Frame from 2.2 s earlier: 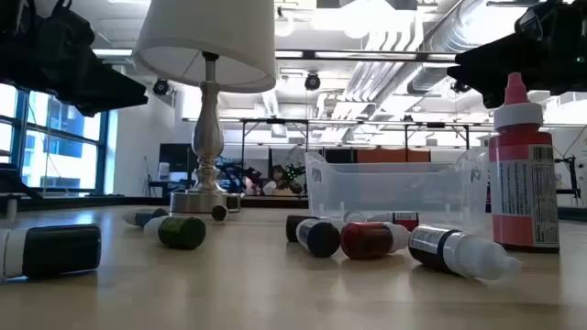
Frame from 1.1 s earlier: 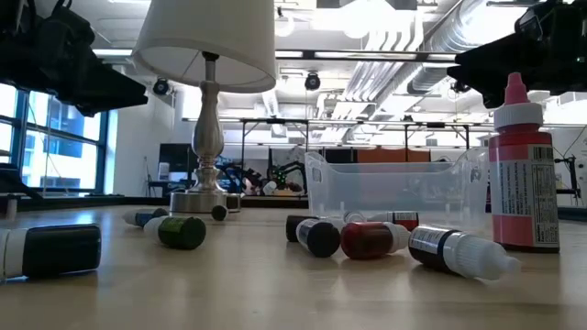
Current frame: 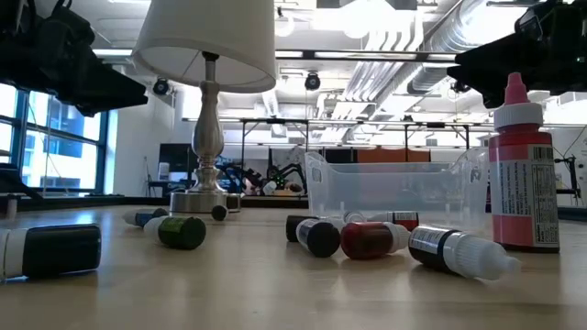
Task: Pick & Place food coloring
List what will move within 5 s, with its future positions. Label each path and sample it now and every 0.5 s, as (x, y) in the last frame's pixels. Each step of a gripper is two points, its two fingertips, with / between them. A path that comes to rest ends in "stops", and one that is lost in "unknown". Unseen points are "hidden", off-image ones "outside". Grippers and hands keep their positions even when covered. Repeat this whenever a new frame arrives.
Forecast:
large red food coloring bottle: (523, 166) (523, 166) (523, 166) (523, 166) (523, 166) (523, 166) (523, 166) (523, 166) (523, 166) (513, 169) (466, 186)
robot's left gripper: (147, 100)/(145, 91) (148, 100)/(145, 91) (148, 100)/(145, 89) (146, 97)/(141, 83) (151, 71)/(145, 51) (152, 62)/(149, 43) (151, 66)/(151, 48) (151, 66)/(151, 48) (151, 61)/(150, 43) stops
robot's right gripper: (452, 61)/(445, 71) (452, 61)/(445, 71) (453, 54)/(446, 66) (453, 40)/(447, 53) outside/(518, 1) outside outside outside outside outside (397, 68)/(393, 69)

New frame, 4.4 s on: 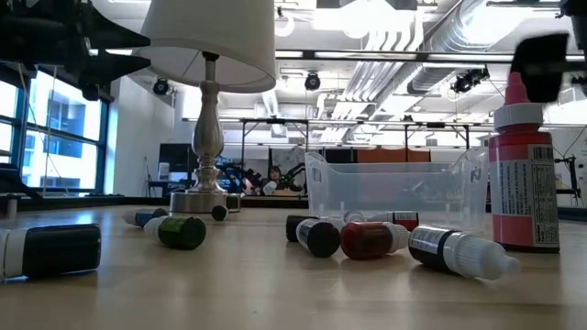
large red food coloring bottle: (523, 166) (476, 183) (428, 199) (391, 213) (391, 213) (391, 213) (391, 213) (391, 213) (397, 213) (393, 152) (412, 93)
robot's left gripper: (151, 60)/(150, 41) (151, 60)/(150, 41) (151, 60)/(150, 41) (151, 60)/(150, 41) (151, 60)/(150, 41) (150, 51)/(149, 30) (150, 39)/(144, 16) (150, 38)/(141, 14) stops
robot's right gripper: outside (407, 45)/(403, 46) (411, 132)/(409, 133) (414, 146)/(411, 146) (392, 73)/(384, 78) (400, 103)/(385, 116) (324, 163)/(318, 168) (321, 221)/(319, 222) (332, 227)/(332, 227) (322, 161)/(321, 163) (365, 41)/(365, 43)

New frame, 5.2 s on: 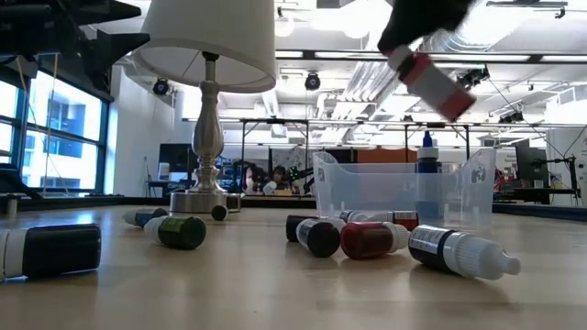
large red food coloring bottle: (429, 81) (433, 160) (450, 178) (439, 175) (420, 188) (401, 206) (401, 206) (403, 206) (404, 205) (399, 205) (389, 205)
clear plastic bin: (405, 191) (405, 191) (419, 191) stops
robot's right gripper: (378, 52)/(379, 53) (404, 119)/(406, 119) (418, 137)/(419, 137) (410, 128)/(411, 129) (406, 137)/(408, 137) (384, 97)/(384, 97) (362, 124)/(364, 124) (379, 202)/(381, 200) (379, 212)/(380, 210) (374, 200)/(375, 199) (354, 90)/(354, 90)

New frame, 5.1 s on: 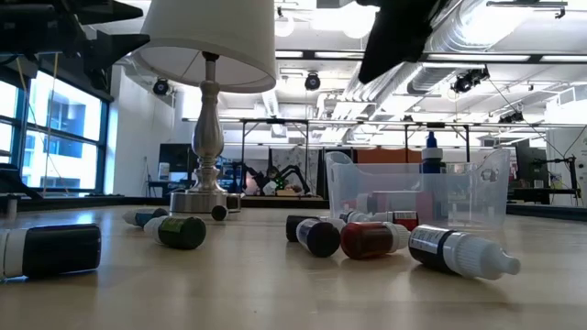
large red food coloring bottle: (389, 205) (389, 205) (386, 155) (382, 104) (382, 63) (396, 58) (410, 53) (416, 42) (416, 37) (413, 43) (410, 54)
large blue food coloring bottle: (433, 178) (433, 178) (441, 178) (449, 177) (454, 177) (444, 177) (435, 178) stops
robot's left gripper: (150, 36)/(143, 12) (150, 35)/(142, 11) (150, 35)/(143, 11) (150, 36)/(143, 11) outside outside outside outside outside (392, 2)/outside outside
robot's right gripper: (360, 83)/(360, 84) (390, 177)/(390, 176) (393, 227)/(392, 222) (378, 174)/(378, 175) (364, 59)/(359, 69) (380, 56)/(373, 67) (393, 46)/(382, 59) (402, 18)/(388, 33) (398, 20)/(386, 35) (397, 24)/(385, 38) (393, 31)/(383, 44)

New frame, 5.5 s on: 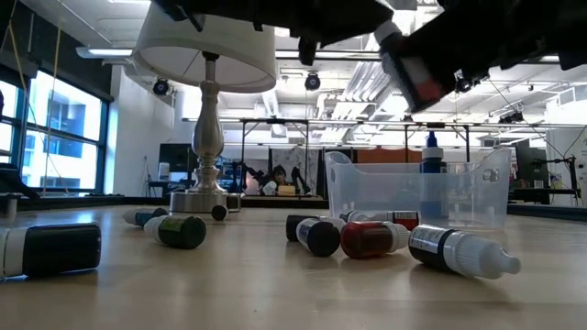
large red food coloring bottle: (406, 64) (363, 126) (350, 172) stops
large blue food coloring bottle: (433, 178) (433, 178) (432, 178) (432, 178) (432, 178) (432, 178) (432, 178) (432, 178) (431, 176) (429, 173) (396, 146)
robot's left gripper: (389, 23)/(390, 20) (360, 94)/(362, 92) (357, 136)/(359, 135) (363, 141)/(367, 137) (357, 135)/(362, 130) (363, 92)/(368, 87) (258, 1)/outside (180, 21)/(177, 11) (173, 34)/(169, 25) stops
robot's right gripper: (391, 52)/(381, 67) (388, 107)/(387, 113) (390, 91)/(387, 100) (391, 92)/(388, 101) (391, 92)/(388, 101) (390, 92)/(388, 100) (404, 86)/(401, 98) (419, 117)/(426, 121) (415, 152)/(419, 152) (408, 143)/(409, 143) (383, 111)/(383, 112)

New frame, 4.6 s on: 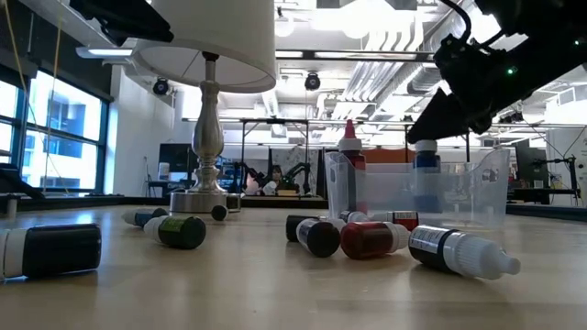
large blue food coloring bottle: (427, 171) (389, 140) (353, 159) (350, 167) (347, 174) stops
robot's right gripper: (405, 140)/(407, 140) (374, 107)/(374, 109) (332, 127)/(334, 128) (324, 146)/(326, 147) (322, 146)/(326, 146) (319, 79)/(324, 87) outside outside outside outside outside

